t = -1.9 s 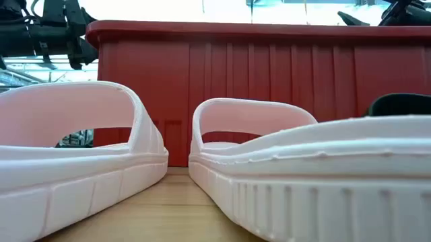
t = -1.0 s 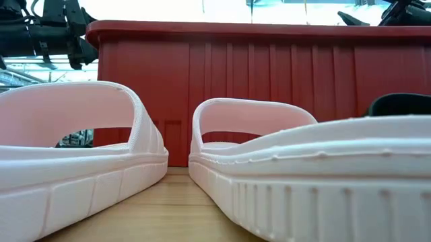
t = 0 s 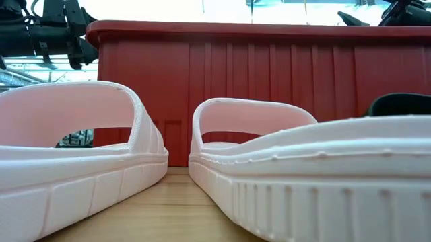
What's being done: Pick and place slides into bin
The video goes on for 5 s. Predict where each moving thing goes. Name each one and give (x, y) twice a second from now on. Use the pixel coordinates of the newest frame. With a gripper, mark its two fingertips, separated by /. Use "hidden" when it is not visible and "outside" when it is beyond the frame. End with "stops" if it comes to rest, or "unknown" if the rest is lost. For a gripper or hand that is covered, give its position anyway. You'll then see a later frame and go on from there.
left gripper: (109, 28)/(108, 52) (109, 28)/(108, 52) (109, 28)/(108, 52) (109, 28)/(108, 52) (109, 28)/(108, 52) (109, 28)/(108, 52) (109, 28)/(108, 52) (109, 28)/(108, 52) (109, 31)/(108, 50) (110, 29)/(108, 52) (118, 17)/(111, 47)

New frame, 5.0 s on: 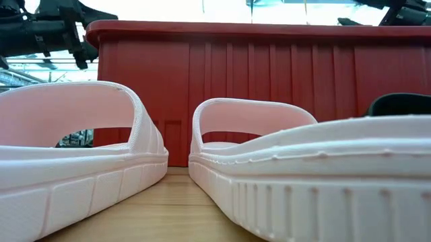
left gripper: (118, 17)/(111, 47) (110, 0)/(116, 32) (98, 0)/(116, 17) outside outside outside outside outside outside outside outside
right gripper: (338, 19)/(352, 0) (343, 4)/(360, 0) (356, 0)/(372, 0) outside outside outside outside outside outside outside outside

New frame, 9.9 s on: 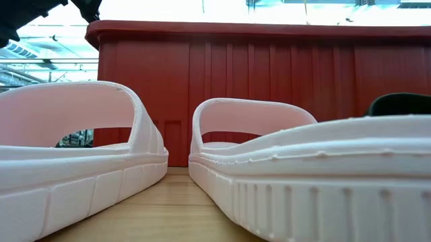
black slide sandal: hidden hidden hidden hidden hidden hidden hidden hidden (400, 12) (359, 4) (330, 4)

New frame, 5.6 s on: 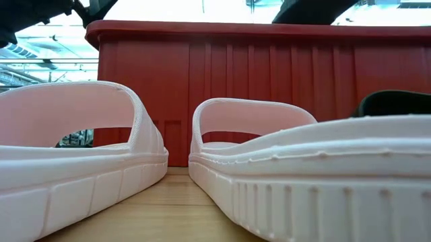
black slide sandal: (314, 11) (325, 30) hidden hidden hidden hidden hidden hidden hidden hidden hidden
left gripper: (101, 0)/(119, 0) (106, 0)/(125, 1) (108, 0)/(125, 4) (109, 0)/(125, 8) (108, 0)/(124, 6) stops
right gripper: outside (304, 24)/(317, 24) (302, 52)/(314, 52) (296, 79)/(308, 79) (294, 96)/(306, 96) (297, 110)/(309, 110) (300, 116)/(312, 116) (299, 116)/(314, 116) (293, 113)/(324, 113) (295, 99)/(333, 99) (298, 89)/(337, 89)

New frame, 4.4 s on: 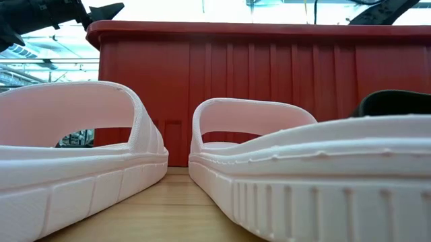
left gripper: (108, 0)/(124, 5) (108, 0)/(124, 5) (108, 0)/(124, 5) (109, 0)/(125, 8) (111, 0)/(127, 11) (113, 0)/(129, 15) (108, 0)/(124, 10) (103, 0)/(119, 4) (98, 0)/(115, 0) stops
right gripper: (295, 101)/(333, 101) (297, 91)/(336, 91) (302, 72)/(342, 72) (303, 55)/(355, 51) (303, 39)/(369, 32) (303, 23)/(383, 12) outside outside outside outside outside

